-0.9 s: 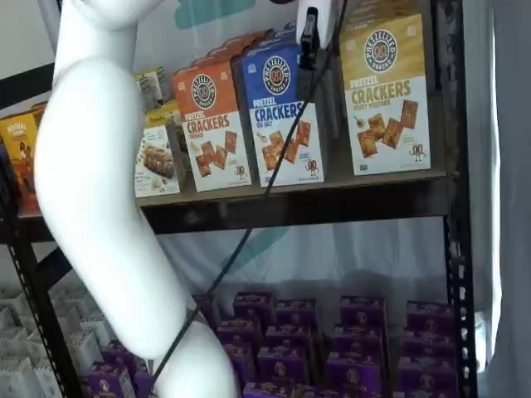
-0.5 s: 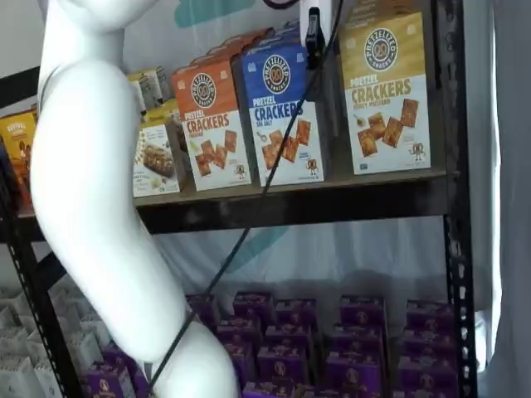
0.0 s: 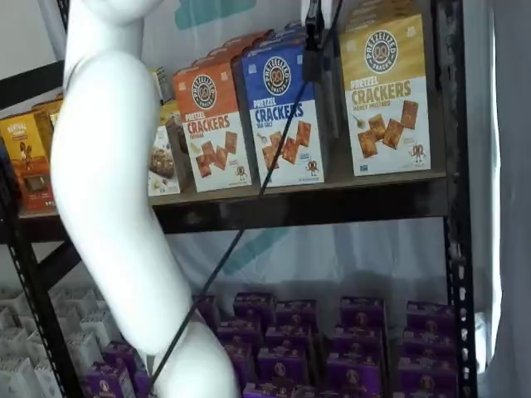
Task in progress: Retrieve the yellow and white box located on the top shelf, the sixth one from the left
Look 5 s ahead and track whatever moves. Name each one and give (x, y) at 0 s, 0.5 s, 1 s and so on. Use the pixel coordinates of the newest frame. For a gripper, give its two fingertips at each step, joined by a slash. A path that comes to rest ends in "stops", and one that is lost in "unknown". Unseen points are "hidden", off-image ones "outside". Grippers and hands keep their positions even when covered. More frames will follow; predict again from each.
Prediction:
gripper: (313, 78)/(322, 54) (320, 50)/(330, 14) (345, 47)/(352, 9) (360, 51)/(364, 16) (365, 62)/(368, 35) (365, 73)/(367, 51) (364, 72)/(366, 49) (366, 66)/(368, 42) (367, 65)/(369, 45) stops

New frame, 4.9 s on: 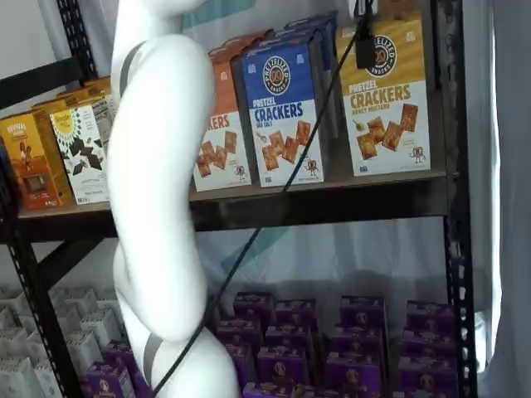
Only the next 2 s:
yellow and white pretzel cracker box: (384, 97) (380, 95) (373, 92) (369, 96) (358, 109)
gripper: (367, 62)/(368, 45) (364, 59)/(365, 43) (357, 54)/(359, 38) (351, 57)/(354, 41) (340, 67)/(344, 52)

